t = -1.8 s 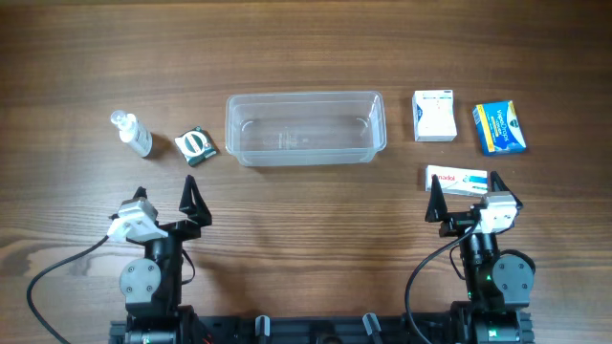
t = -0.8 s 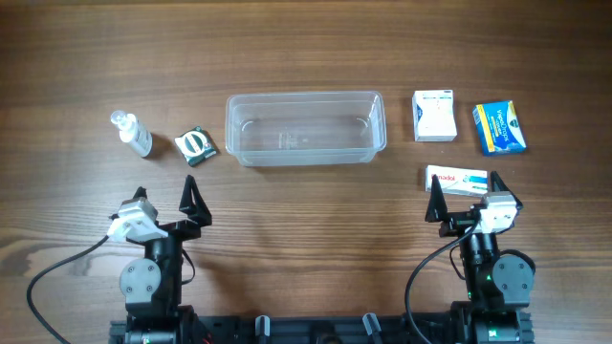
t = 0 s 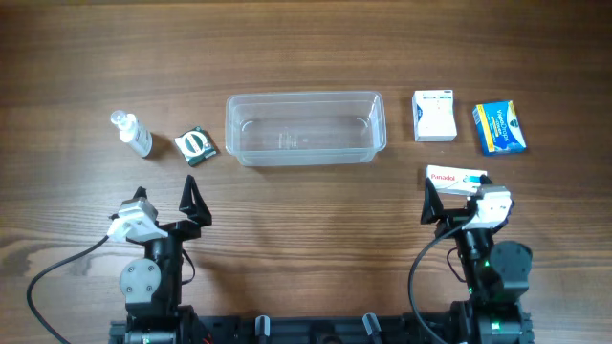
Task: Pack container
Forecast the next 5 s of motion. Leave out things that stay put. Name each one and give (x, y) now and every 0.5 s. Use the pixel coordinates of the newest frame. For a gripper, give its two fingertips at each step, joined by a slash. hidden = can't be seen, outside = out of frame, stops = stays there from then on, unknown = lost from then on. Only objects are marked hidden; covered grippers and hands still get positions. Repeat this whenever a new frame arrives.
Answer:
robot's right gripper: (430, 179)/(480, 176) (446, 115)/(499, 116) (433, 110)/(480, 111) (483, 122)/(526, 136) (520, 74)/(570, 89) (493, 109)/(537, 114) (494, 115)/(539, 113) (487, 125)/(529, 121) (474, 131)/(512, 126) (483, 128)/(514, 128) (483, 124)/(514, 130)

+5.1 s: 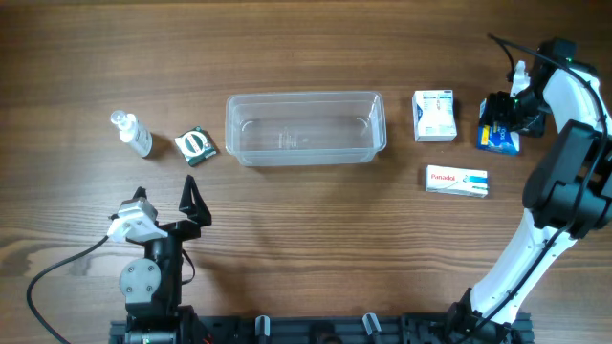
blue and yellow VapoDrops box: (499, 126) (498, 94) (482, 61) (379, 71) (369, 99) (361, 116) (356, 119) (356, 120) (354, 125) (351, 132) (348, 134)
robot's right gripper: (482, 123)/(513, 130) (473, 107)/(501, 118) (463, 53)/(494, 59) (347, 74)/(382, 70) (345, 102)/(380, 102) (338, 113)/(372, 112) (335, 115)/(369, 114) (335, 116)/(369, 115) (335, 116)/(370, 115) (333, 115)/(371, 114) (353, 89)/(402, 87)

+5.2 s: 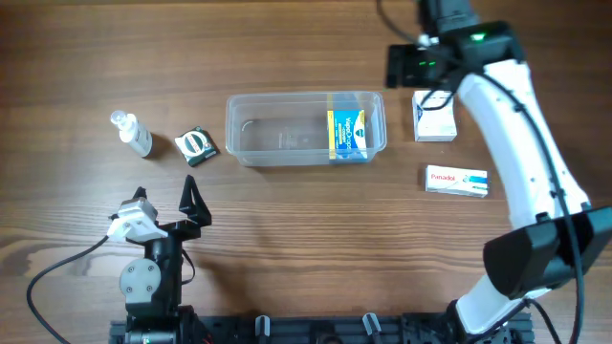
white medicine box: (434, 116) (434, 116) (435, 115) (438, 114) (440, 113) (439, 112) (442, 106) (409, 97) (370, 100) (357, 114) (354, 127)
robot's right gripper: (402, 71)/(454, 75) (422, 96)/(466, 98) (413, 95)/(458, 95) (414, 107)/(456, 108) (422, 113)/(462, 116) (420, 121)/(454, 126) (423, 123)/(456, 127) (394, 99)/(427, 102) (342, 118)/(376, 117) (342, 127)/(377, 128) (339, 124)/(377, 125)

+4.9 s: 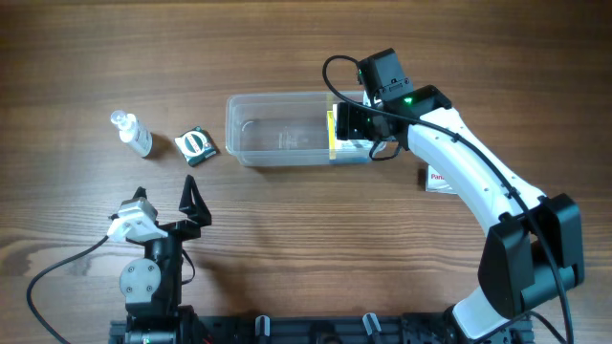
Panadol box: (456, 181) (456, 181) (456, 181) (456, 181) (456, 181) (456, 180) (455, 180) (454, 177) (453, 151) (443, 91) (381, 109)
robot's right gripper: (340, 125)/(378, 126) (340, 121)/(380, 121) (424, 121)/(470, 141) (445, 156)/(465, 199) (453, 148)/(463, 192) (450, 156)/(461, 198) (451, 160)/(466, 198) (447, 167)/(462, 182) (441, 151)/(460, 159) (424, 68)/(446, 67) (318, 84)/(336, 67)

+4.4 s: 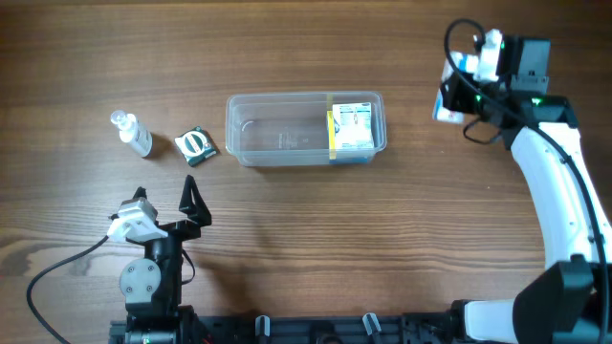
Panadol box: (455, 88) (394, 106) (332, 123) (295, 134) stops
robot's right gripper: (440, 79)/(462, 82) (335, 78)/(356, 63) (306, 96)/(322, 79) (298, 129)/(315, 114) (291, 106)/(305, 95) (288, 136)/(289, 136) (288, 138)/(289, 138) (293, 145)/(293, 145) (296, 146)/(296, 145) (297, 144)/(297, 143) (296, 139)/(297, 139)

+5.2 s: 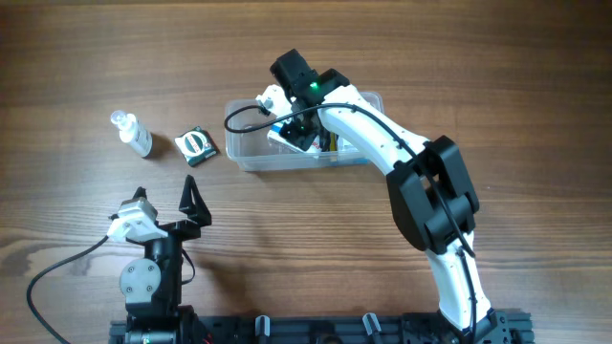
robot's left gripper: (144, 189)/(189, 178) (144, 189)/(189, 178) (144, 189)/(189, 178) (144, 189)/(189, 178) (144, 189)/(189, 178) (144, 189)/(189, 178) (144, 189)/(189, 178) (148, 184)/(193, 176) (136, 169)/(186, 155) (165, 169)/(210, 162) (171, 162)/(216, 159)
robot's right gripper: (297, 133)/(297, 133) (301, 136)/(301, 135) (297, 125)/(297, 124) (299, 118)/(299, 118) (282, 111)/(282, 111) (381, 36)/(431, 17) (468, 57)/(526, 61) (460, 60)/(516, 65) stops

